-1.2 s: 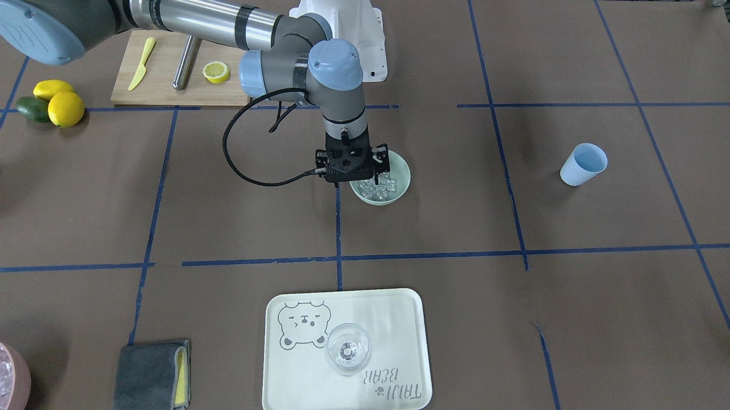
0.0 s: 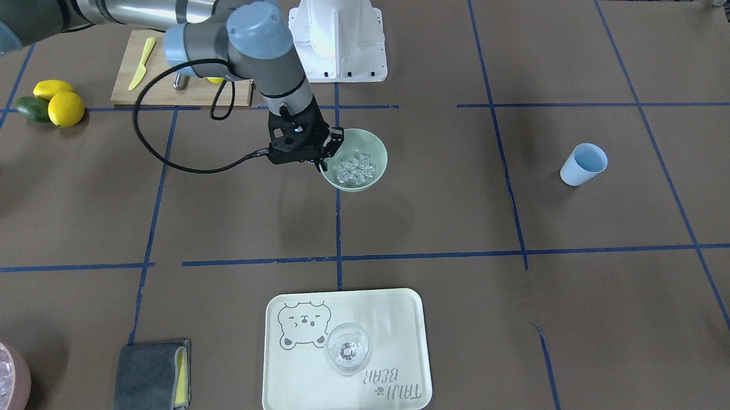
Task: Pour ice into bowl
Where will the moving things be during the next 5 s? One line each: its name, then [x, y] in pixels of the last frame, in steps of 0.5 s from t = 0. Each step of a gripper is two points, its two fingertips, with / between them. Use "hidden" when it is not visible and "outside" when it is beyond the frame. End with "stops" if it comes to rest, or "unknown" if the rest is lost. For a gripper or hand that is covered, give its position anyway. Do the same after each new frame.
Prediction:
green bowl with ice: [354, 159] [257, 161] [161, 163] [103, 171] [86, 184] [84, 191] stops
robot's right gripper: [323, 171]/[321, 171] [246, 169]/[243, 170] [135, 182]/[132, 183] [68, 184]/[65, 185] [60, 201]/[57, 202] [65, 203]/[49, 209] [45, 199]/[1, 213] outside outside outside outside

